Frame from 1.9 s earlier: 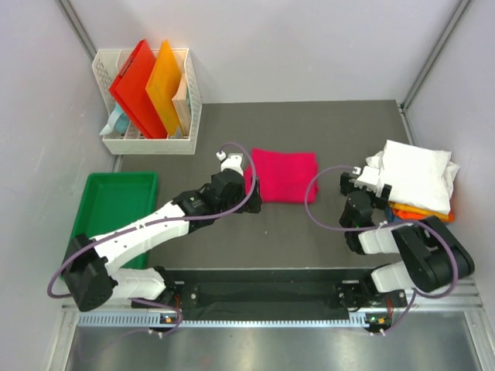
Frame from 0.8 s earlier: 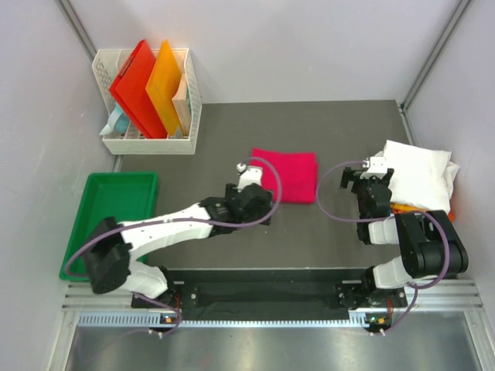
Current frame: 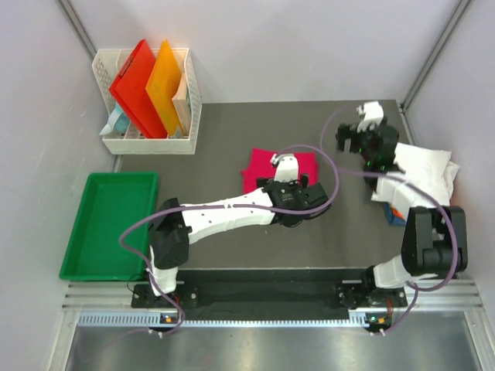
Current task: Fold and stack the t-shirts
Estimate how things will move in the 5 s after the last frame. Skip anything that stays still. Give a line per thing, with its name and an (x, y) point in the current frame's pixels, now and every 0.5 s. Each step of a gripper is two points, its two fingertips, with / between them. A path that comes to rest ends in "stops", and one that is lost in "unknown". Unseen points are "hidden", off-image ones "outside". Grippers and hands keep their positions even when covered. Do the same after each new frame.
robot's left gripper: (265, 197)/(293, 194) (258, 195)/(286, 196) (257, 173)/(283, 177) (263, 175)/(285, 176) (267, 179)/(269, 179) stops
robot's right gripper: (338, 135)/(365, 130) (371, 158)/(400, 149) (353, 174)/(374, 164) (340, 180)/(341, 179) (313, 176)/(331, 167) (310, 182)/(329, 178) (303, 184)/(321, 180) (298, 177)/(314, 176) (306, 185)/(329, 180) (325, 154)/(350, 149) (310, 180)/(328, 176)

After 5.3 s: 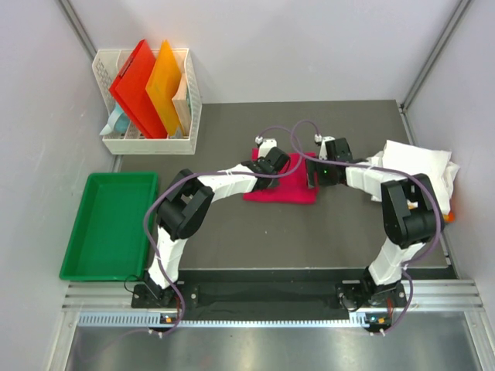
folded red t-shirt: (282, 176) (282, 176) (282, 176) (282, 176) (283, 179) (295, 177) (322, 170) (356, 167) (377, 161) (396, 164) (404, 171)
robot's left gripper: (267, 182)/(271, 182) (267, 182)/(271, 182) (268, 182)/(271, 182) (268, 182)/(271, 182) (258, 184)/(283, 184) (248, 181)/(274, 180) (243, 193)/(269, 192) (248, 196)/(273, 196) (251, 201)/(276, 201) (251, 204)/(276, 204) (252, 207)/(277, 208)
robot's right gripper: (308, 184)/(326, 181) (305, 181)/(320, 179) (304, 181)/(317, 180) (305, 184)/(308, 183) (308, 184)/(308, 184) (319, 176)/(320, 176) (342, 160)/(342, 160) (372, 153)/(372, 153) (397, 141)/(397, 141) (427, 148)/(427, 148) (440, 175)/(440, 175)

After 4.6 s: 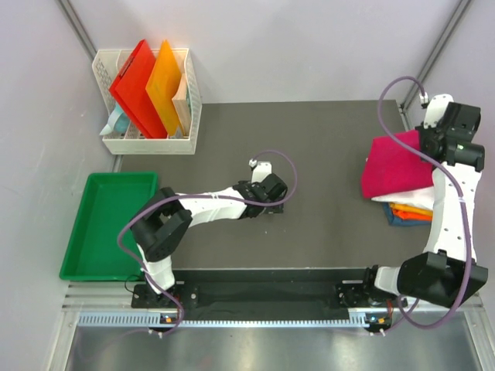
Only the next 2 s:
folded red t-shirt: (399, 165) (405, 172) (413, 170) (411, 174) (416, 174)
robot's left gripper: (251, 205)/(276, 205) (252, 207)/(277, 208) (257, 210)/(282, 211) (264, 210)/(290, 212) (259, 215)/(284, 216)
robot's right gripper: (430, 151)/(430, 151) (442, 178)/(442, 178) (443, 180)/(457, 182) (400, 154)/(429, 151) (333, 192)/(355, 180)

